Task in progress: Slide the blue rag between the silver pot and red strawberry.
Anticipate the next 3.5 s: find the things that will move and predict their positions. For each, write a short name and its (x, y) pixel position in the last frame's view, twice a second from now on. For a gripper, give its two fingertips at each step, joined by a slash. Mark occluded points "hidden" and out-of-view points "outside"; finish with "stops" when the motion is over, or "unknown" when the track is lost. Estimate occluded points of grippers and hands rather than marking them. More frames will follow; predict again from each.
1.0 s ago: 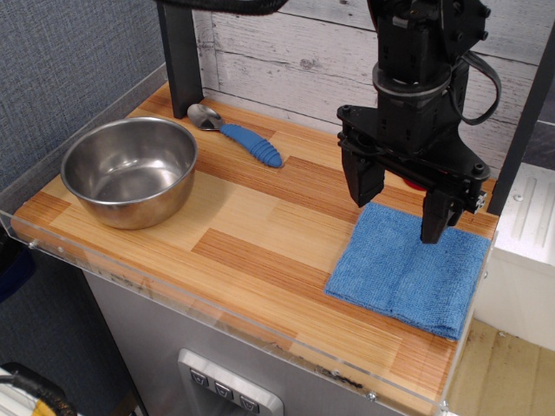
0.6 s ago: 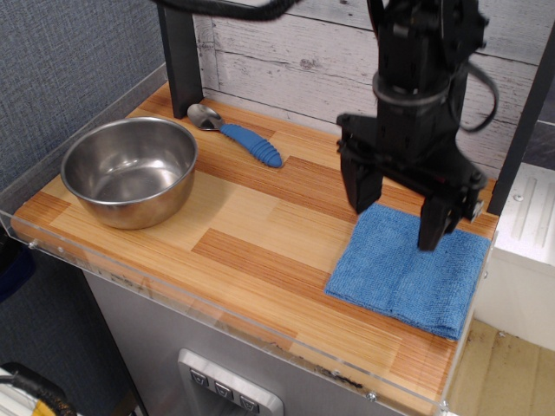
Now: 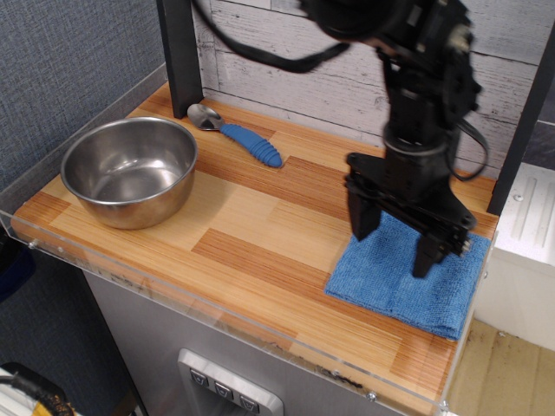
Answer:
blue rag: (409, 269) (409, 269) (401, 263) (375, 248) (351, 222) (331, 200) (327, 198) (323, 197)
black robot gripper: (362, 238)/(419, 276) (362, 249)/(418, 287) (351, 253)/(407, 289) (327, 237)/(380, 268) (304, 214)/(355, 240) (284, 185)/(334, 207) (275, 141)/(328, 161) (268, 107)/(324, 124)

